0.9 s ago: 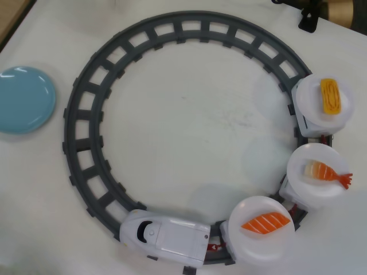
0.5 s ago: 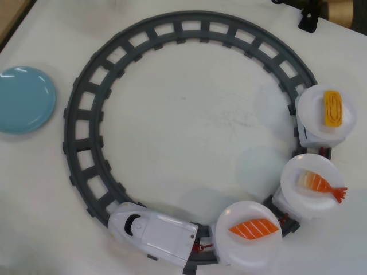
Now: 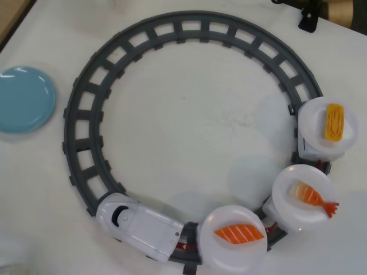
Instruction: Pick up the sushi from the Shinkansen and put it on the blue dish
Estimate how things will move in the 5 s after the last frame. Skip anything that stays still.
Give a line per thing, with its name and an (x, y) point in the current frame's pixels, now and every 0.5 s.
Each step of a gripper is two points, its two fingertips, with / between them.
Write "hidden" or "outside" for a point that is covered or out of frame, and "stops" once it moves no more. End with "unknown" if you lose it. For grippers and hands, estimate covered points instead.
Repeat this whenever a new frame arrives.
salmon sushi: (239, 234) (222, 237) (205, 237) (189, 236) (173, 232) (157, 224) (141, 217) (128, 204) (120, 185) (113, 165) (53, 128)
shrimp sushi: (312, 197) (301, 210) (289, 220) (275, 230) (259, 236) (242, 240) (225, 244) (209, 245) (194, 245) (179, 244) (162, 239)
yellow egg sushi: (334, 122) (334, 137) (330, 152) (326, 166) (319, 179) (310, 191) (301, 203) (291, 214) (279, 222) (268, 229) (252, 236)
white toy Shinkansen engine: (139, 226) (127, 218) (117, 208) (107, 197) (98, 184) (92, 171) (86, 158) (81, 145) (80, 133) (78, 122) (79, 108)
train car with white plate: (233, 239) (216, 242) (199, 241) (182, 239) (166, 236) (153, 231) (139, 226) (126, 219) (115, 209) (104, 199) (94, 185)
train car with white plate: (304, 197) (294, 209) (281, 218) (268, 226) (253, 232) (238, 236) (222, 239) (206, 241) (192, 240) (178, 239) (162, 235)
train car with white plate: (327, 127) (327, 141) (324, 155) (320, 168) (314, 180) (305, 192) (296, 204) (286, 214) (275, 221) (264, 229) (249, 234)
white robot gripper: outside outside outside (106, 176)/(89, 212) (135, 193)/(118, 227) (133, 197)/(119, 230) (130, 200)/(120, 233) (125, 195)/(117, 225) (115, 176)/(108, 201) (105, 157)/(99, 177) (45, 121)/(42, 142)

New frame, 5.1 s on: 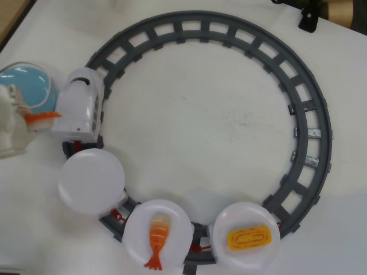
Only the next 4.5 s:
salmon sushi: (38, 120) (7, 98) (5, 93) stops
shrimp sushi: (158, 238) (142, 230) (128, 222) (114, 212) (101, 201) (91, 187) (83, 172) (76, 158) (72, 144) (69, 132)
yellow egg sushi: (249, 238) (232, 242) (214, 244) (197, 244) (180, 242) (163, 237) (147, 230) (132, 223) (119, 214) (109, 205)
white toy Shinkansen engine: (80, 105) (83, 93) (88, 82) (94, 71) (101, 62) (110, 52) (119, 44) (130, 37) (141, 31) (150, 26)
train car with white plate: (92, 182) (85, 168) (79, 154) (76, 140) (75, 126) (75, 112) (77, 98) (80, 85) (86, 74) (92, 64)
train car with white plate: (158, 234) (143, 227) (129, 219) (116, 210) (105, 199) (95, 186) (87, 173) (81, 160) (77, 146) (75, 135)
train car with white plate: (246, 235) (230, 239) (213, 241) (196, 241) (180, 240) (164, 236) (149, 230) (134, 223) (121, 214) (112, 205)
white robot gripper: (30, 113)/(28, 134) (2, 91)/(2, 112) (1, 85)/(1, 107) (2, 86)/(2, 107) (0, 82)/(0, 108) (0, 81)/(0, 123) (0, 86)/(0, 132) outside outside outside

